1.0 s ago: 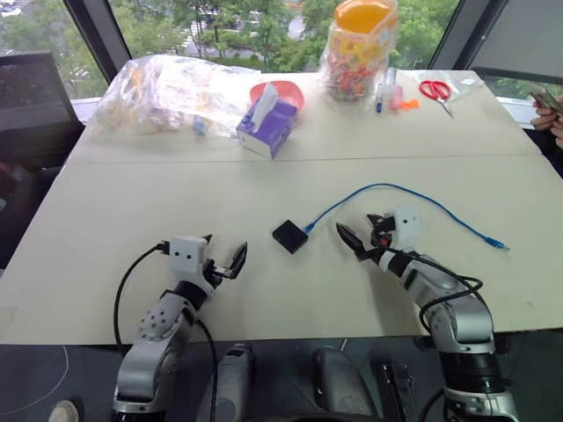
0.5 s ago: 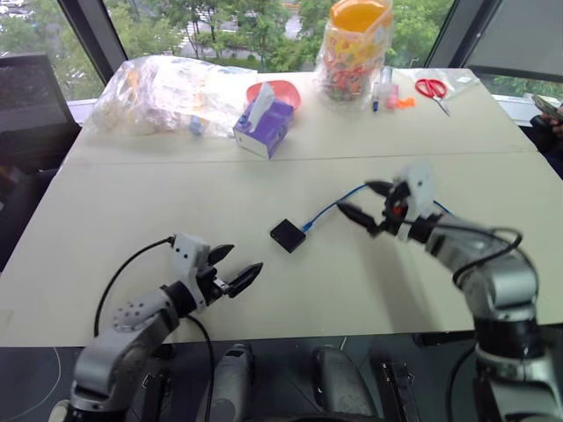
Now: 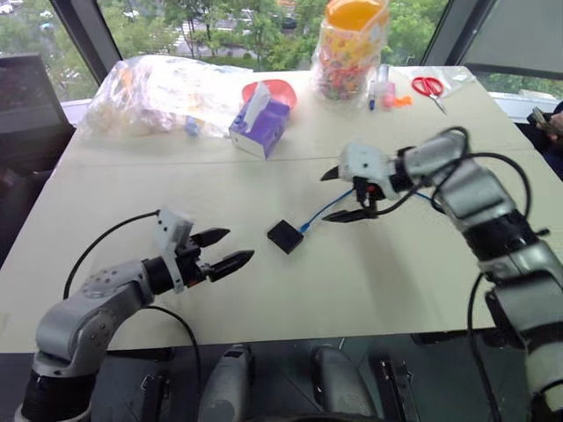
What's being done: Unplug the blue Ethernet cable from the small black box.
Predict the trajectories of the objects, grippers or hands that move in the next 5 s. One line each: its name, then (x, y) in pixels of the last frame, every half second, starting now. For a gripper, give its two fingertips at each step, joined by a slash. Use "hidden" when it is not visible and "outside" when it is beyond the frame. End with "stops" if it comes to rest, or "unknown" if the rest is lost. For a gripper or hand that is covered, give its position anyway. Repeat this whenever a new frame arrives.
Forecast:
small black box: (285, 236) (283, 236) (270, 213) (259, 184) (244, 196) (250, 199) (245, 212) stops
blue Ethernet cable: (402, 188) (400, 188) (395, 188) (378, 189) (366, 197) (367, 192) (365, 195) stops
left gripper: (230, 230)/(255, 251) (223, 230)/(250, 251) (215, 220)/(242, 237) (216, 191)/(242, 206) (238, 186)/(260, 203) (248, 192)/(257, 202) (246, 205)/(252, 214) stops
right gripper: (321, 219)/(320, 180) (310, 235)/(291, 203) (291, 214)/(283, 200) (276, 186)/(274, 182) (264, 202)/(262, 194) (272, 203)/(269, 190) (276, 222)/(271, 183) (271, 218)/(268, 191) (261, 217)/(261, 200) (263, 224)/(264, 207) (262, 221)/(264, 212)

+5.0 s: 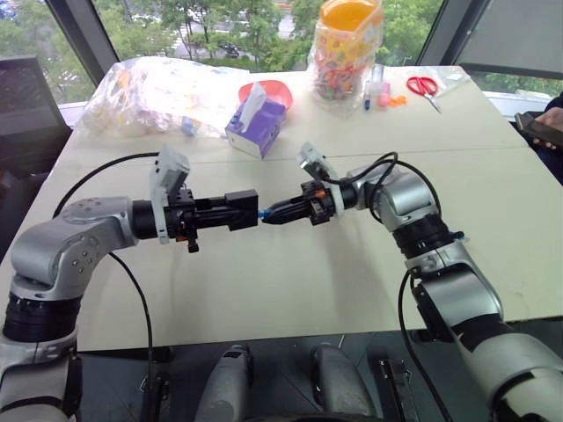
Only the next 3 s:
small black box: (241, 210) (241, 213) (241, 215) (244, 217) (241, 219) (233, 217) (259, 187)
blue Ethernet cable: (366, 199) (366, 199) (366, 199) (367, 199) (373, 199) (398, 196) (405, 187)
left gripper: (244, 203)/(249, 213) (244, 206)/(249, 215) (244, 207)/(249, 217) (246, 210)/(251, 219) (243, 212)/(248, 221) (235, 210)/(241, 220) (258, 183)/(266, 191)
right gripper: (262, 221)/(264, 212) (263, 225)/(263, 212) (264, 229)/(263, 213) (262, 226)/(263, 216) (270, 221)/(271, 214) (302, 194)/(307, 187) (296, 167)/(321, 146)

